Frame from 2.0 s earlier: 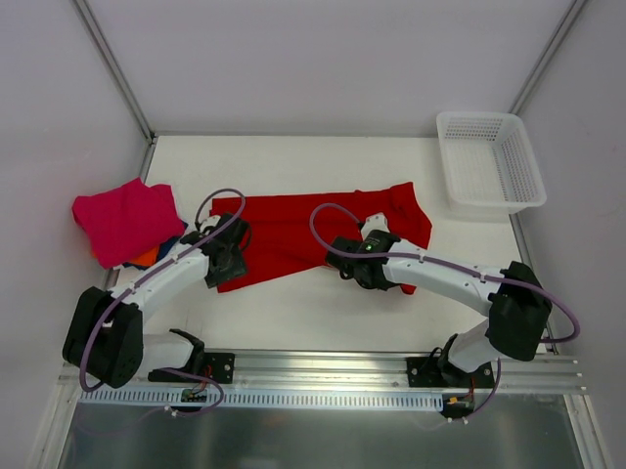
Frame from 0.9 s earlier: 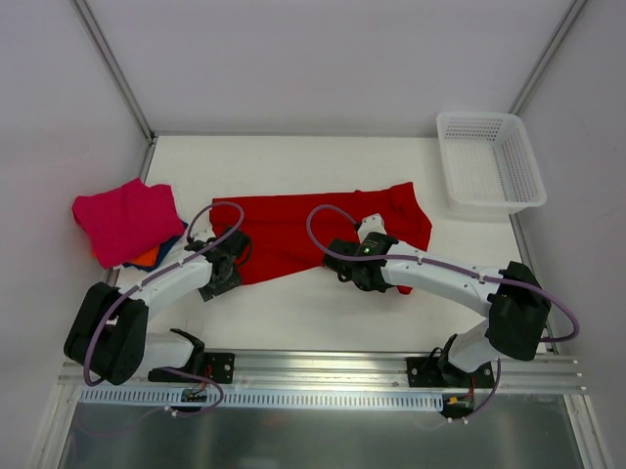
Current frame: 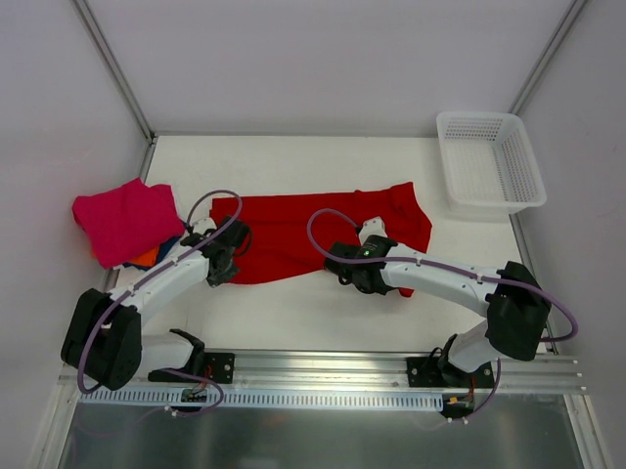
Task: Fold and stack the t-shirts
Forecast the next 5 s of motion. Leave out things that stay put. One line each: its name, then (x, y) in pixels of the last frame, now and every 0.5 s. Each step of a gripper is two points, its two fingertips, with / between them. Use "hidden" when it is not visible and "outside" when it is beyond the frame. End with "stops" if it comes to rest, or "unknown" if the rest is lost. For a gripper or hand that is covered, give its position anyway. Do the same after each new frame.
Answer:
red t-shirt: (321, 233) (322, 233) (321, 224) (319, 220) (320, 218) (321, 218) (321, 218) (321, 218) (321, 218) (321, 218) (319, 223)
robot's left gripper: (221, 278)/(222, 278) (220, 257)/(220, 256) (205, 244)/(206, 244) (201, 226)/(202, 226) (211, 222)/(211, 222) (204, 221)/(222, 215) (186, 195)/(217, 179) (215, 220)/(241, 211) (237, 227)/(238, 227) (239, 238)/(240, 238) (235, 252)/(235, 252)
robot's right gripper: (399, 276)/(399, 276) (407, 256)/(407, 256) (417, 239)/(417, 239) (406, 209)/(406, 209) (404, 191)/(404, 191) (394, 193)/(412, 186) (401, 175)/(431, 168) (406, 189)/(410, 188) (395, 223)/(395, 223) stops

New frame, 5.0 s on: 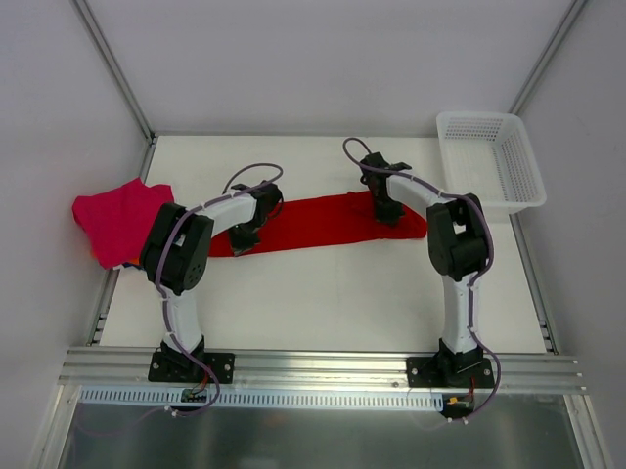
red t-shirt: (319, 223) (320, 238) (328, 256) (343, 269) stops
robot's left gripper: (235, 254)/(235, 253) (249, 290)/(249, 290) (282, 329)/(282, 329) (345, 347)/(346, 347) (368, 343)/(369, 343) (364, 315)/(365, 315) (276, 282)/(316, 284) (269, 314)/(302, 320) (286, 342)/(313, 352) (298, 353)/(323, 362) (302, 355)/(323, 362)
robot's right gripper: (394, 224)/(394, 224) (393, 205)/(393, 205) (391, 200)/(391, 200) (397, 196)/(397, 196) (374, 188)/(375, 188) (369, 177)/(373, 177) (370, 168)/(398, 163) (378, 302)/(403, 298) (351, 347)/(384, 342) (345, 363)/(378, 361) (338, 370)/(363, 370)

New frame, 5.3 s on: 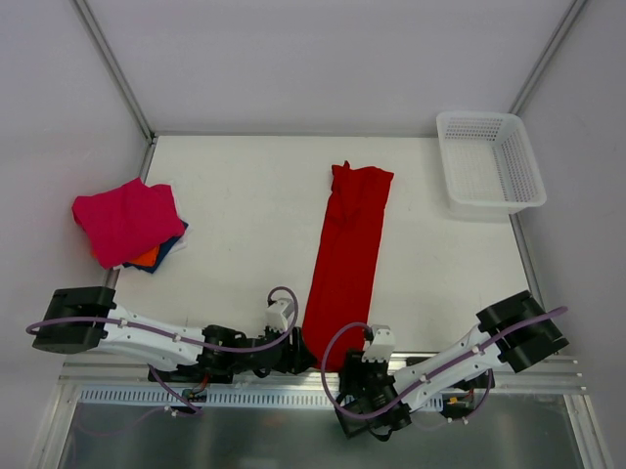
red t-shirt: (346, 269) (347, 269) (349, 273) (349, 273) (349, 268) (350, 255) (350, 247) (350, 242) stops
robot's left gripper: (304, 356)/(316, 359) (309, 363)/(311, 364) (316, 372)/(317, 372) (319, 381)/(320, 381) (314, 353)/(315, 353) (319, 320)/(320, 320) (324, 284)/(325, 284) (326, 262)/(327, 262) (312, 241)/(342, 246) (315, 207)/(349, 211) (319, 258)/(320, 258)
robot's right gripper: (341, 370)/(358, 370) (353, 368)/(354, 368) (352, 370)/(352, 370) (355, 374)/(355, 374) (369, 356)/(369, 356) (372, 320)/(372, 320) (377, 281)/(377, 281) (373, 258)/(373, 258) (369, 245)/(380, 245) (370, 210)/(399, 212) (356, 253)/(356, 253)

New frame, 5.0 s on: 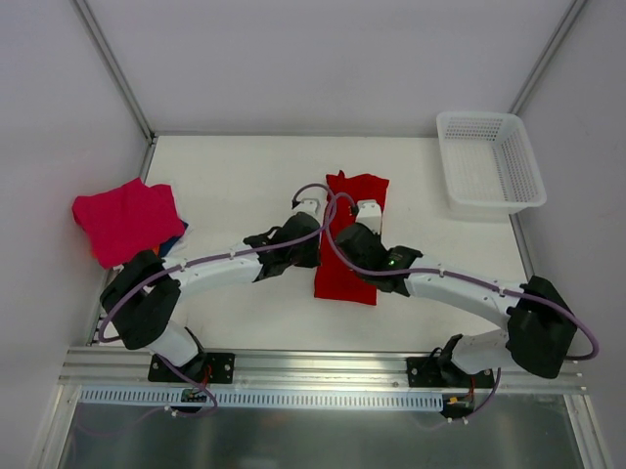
robot's left gripper: (319, 254)/(320, 254) (332, 272)/(332, 272) (333, 279)/(334, 279) (327, 287)/(327, 287) (323, 293)/(324, 293) (304, 248)/(331, 252) (280, 296)/(308, 301) (288, 295)/(313, 301) (302, 291)/(325, 296) (314, 287)/(335, 291) (314, 287)/(335, 291)
robot's right gripper: (357, 250)/(357, 250) (346, 265)/(346, 265) (345, 248)/(345, 248) (348, 239)/(348, 239) (347, 233)/(347, 233) (363, 189)/(390, 189) (366, 290)/(395, 289) (357, 302)/(384, 306) (353, 302)/(381, 306) stops

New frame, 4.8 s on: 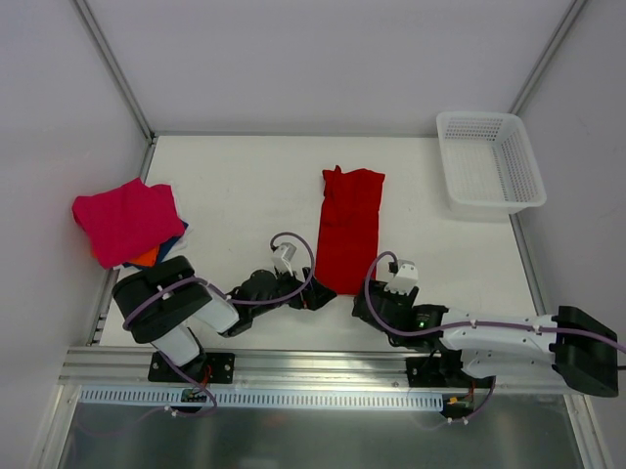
robot's right gripper: (356, 298)/(385, 303) (349, 293)/(378, 298) (353, 287)/(382, 294) (351, 281)/(373, 286) (364, 290)/(378, 293) (360, 288)/(388, 294) (365, 288)/(394, 295) (366, 275)/(395, 283) (356, 277)/(384, 284) (356, 284)/(385, 291) (356, 287)/(385, 293)

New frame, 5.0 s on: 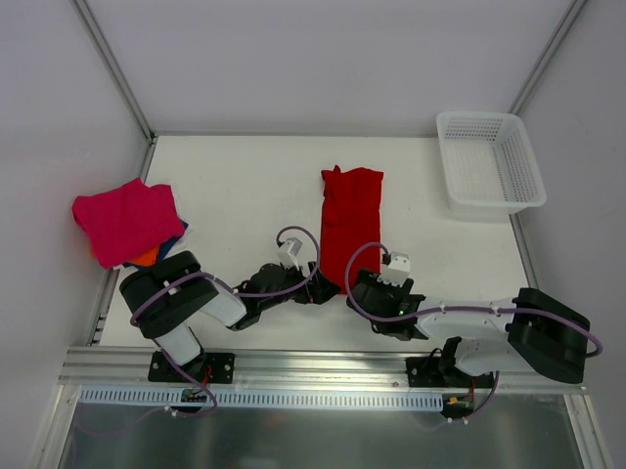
red t-shirt: (351, 232) (352, 232) (352, 233) (345, 241) (344, 233) (345, 209) (345, 196) (346, 188) (344, 176) stops
robot's left gripper: (319, 285)/(339, 288) (323, 287)/(333, 288) (328, 290)/(328, 290) (313, 296)/(314, 297) (311, 281)/(311, 281) (315, 225)/(316, 225) (321, 184)/(322, 184) (323, 162)/(324, 162) (308, 140)/(335, 137) (308, 163)/(334, 160) (337, 167)/(337, 167)
robot's right gripper: (356, 287)/(385, 294) (367, 290)/(372, 291) (368, 290)/(369, 290) (360, 294)/(361, 294) (357, 276)/(359, 276) (362, 233)/(363, 233) (365, 188)/(366, 189) (364, 167)/(365, 167) (357, 148)/(374, 150) (359, 162)/(389, 163) (357, 175)/(357, 175)

